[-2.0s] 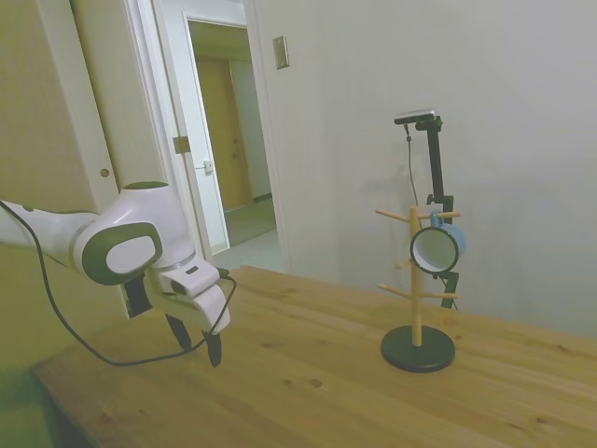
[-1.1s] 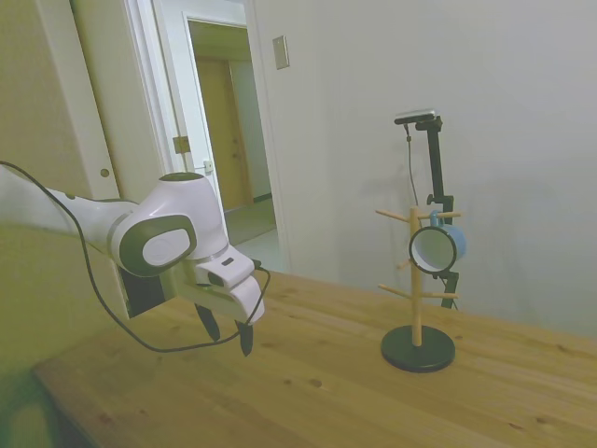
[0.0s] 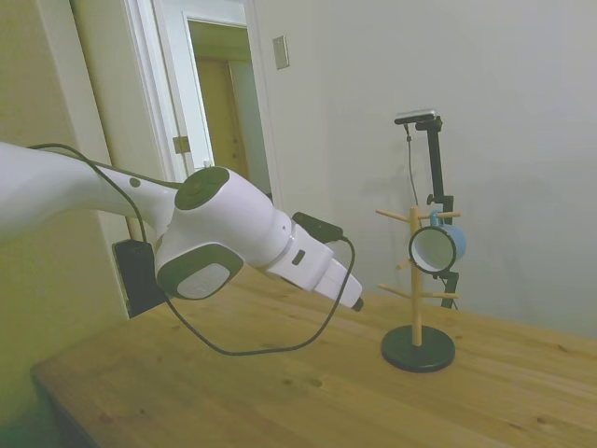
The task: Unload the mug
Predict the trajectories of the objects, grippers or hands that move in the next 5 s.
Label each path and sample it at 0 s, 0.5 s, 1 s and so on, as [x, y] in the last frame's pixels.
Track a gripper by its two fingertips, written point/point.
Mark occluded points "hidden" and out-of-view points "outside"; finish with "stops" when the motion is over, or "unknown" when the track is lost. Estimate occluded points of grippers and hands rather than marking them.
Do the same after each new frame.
gripper: [356, 308]/[325, 290] [411, 290]/[375, 268] [456, 284]/[419, 260] [463, 267]/[426, 247] [470, 262]/[433, 246] [471, 262]/[434, 247] [463, 259]/[441, 250] [458, 257]/[452, 254] [468, 264]/[468, 264] [460, 248]/[460, 248] [464, 272]/[464, 272]

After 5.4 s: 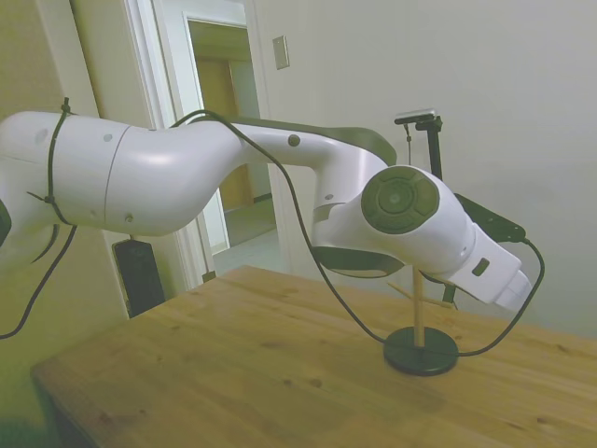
blue mug: [442, 257] [426, 265] [392, 273] [342, 288] [315, 314] [287, 340] [283, 349] [295, 345] [306, 343] [312, 343] [319, 344]
gripper: [476, 276]/[476, 276] [476, 278]/[476, 278] [424, 290]/[424, 290] [354, 293]/[354, 293] [294, 336]/[294, 336] [294, 359]/[294, 359] [308, 360]/[308, 360] [320, 353]/[320, 353] [327, 351]/[327, 351] [335, 349]/[335, 349] [338, 347]/[338, 347]

